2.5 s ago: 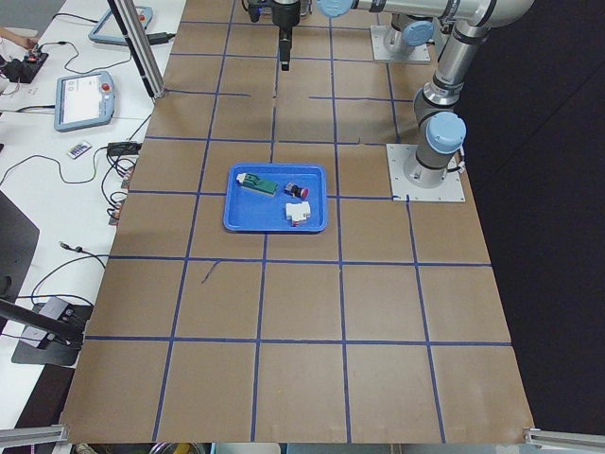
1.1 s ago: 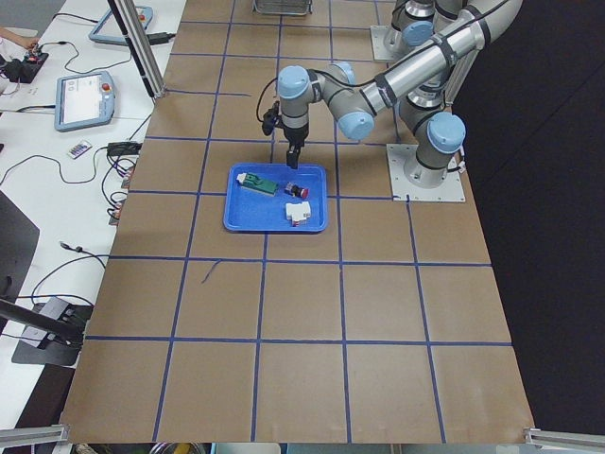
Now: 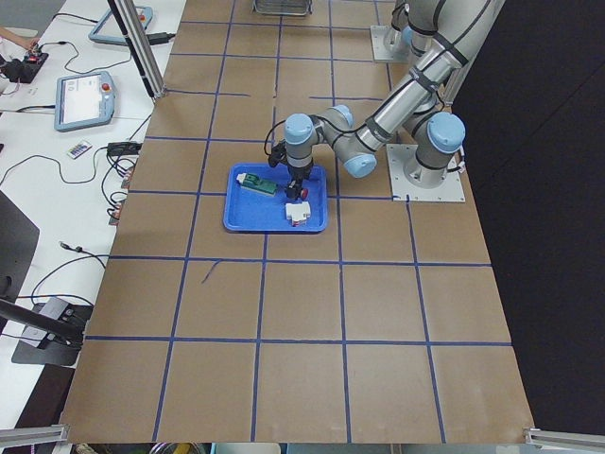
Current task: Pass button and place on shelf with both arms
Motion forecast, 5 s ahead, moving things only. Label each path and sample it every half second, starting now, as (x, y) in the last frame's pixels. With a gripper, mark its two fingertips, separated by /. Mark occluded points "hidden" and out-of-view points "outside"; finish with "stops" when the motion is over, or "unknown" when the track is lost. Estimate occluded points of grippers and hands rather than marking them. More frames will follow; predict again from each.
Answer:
red and black push button: (297, 191) (297, 188) (295, 180) (290, 142) (289, 80) (295, 33) (297, 24) stops
black two-finger gripper: (293, 195)/(298, 187) (293, 191)/(297, 185) (292, 182)/(296, 177) (287, 144)/(291, 139) (285, 82)/(290, 78) (289, 32)/(296, 30) (290, 22)/(299, 21) stops

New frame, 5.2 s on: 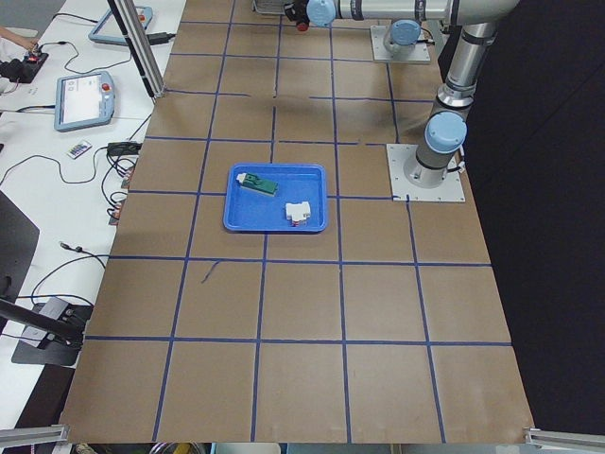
black two-finger gripper: (293, 19)/(302, 18) (291, 20)/(304, 18) (289, 20)/(305, 18) (288, 27)/(304, 24) (290, 54)/(295, 48) (292, 75)/(290, 68) (292, 81)/(292, 75) (286, 75)/(286, 69) stops

